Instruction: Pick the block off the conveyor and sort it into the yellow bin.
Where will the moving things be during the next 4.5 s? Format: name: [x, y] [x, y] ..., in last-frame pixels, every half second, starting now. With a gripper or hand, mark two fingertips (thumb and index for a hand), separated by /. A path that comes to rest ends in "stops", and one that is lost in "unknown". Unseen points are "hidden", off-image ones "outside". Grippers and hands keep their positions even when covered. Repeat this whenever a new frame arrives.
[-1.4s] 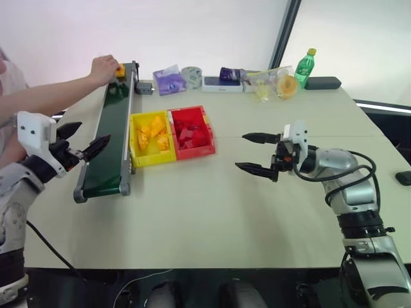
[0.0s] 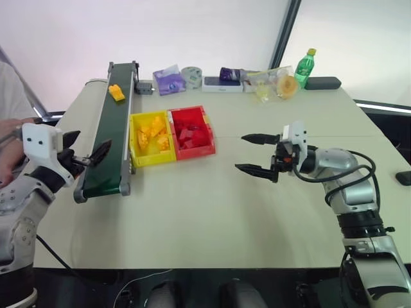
yellow toy block: [116, 92] [115, 103] [114, 115] [111, 127] hidden hidden [137, 114] [150, 120] [149, 136] [150, 145]
left gripper: [81, 131]/[112, 139] [80, 131]/[111, 139] [75, 131]/[107, 134] [81, 137]/[115, 137] [96, 145]/[120, 145] [107, 130]/[124, 131] [130, 116]/[146, 119] [144, 120]/[158, 124] [132, 107]/[152, 114] [117, 107]/[141, 115]
right gripper: [241, 137]/[234, 165] [240, 135]/[234, 164] [239, 134]/[233, 163] [235, 134]/[230, 164] [232, 135]/[229, 164] [233, 135]/[229, 164] [234, 135]/[229, 164] [237, 136]/[231, 165] [238, 137]/[232, 166] [240, 138]/[233, 166]
human hand on the right: [28, 126]/[36, 120] [27, 126]/[36, 119] [29, 126]/[38, 119] [22, 124]/[28, 124] [18, 122]/[23, 126] [20, 121]/[25, 126] [22, 121]/[28, 126] [22, 121]/[28, 126] [18, 122]/[23, 127] [15, 124]/[21, 128]

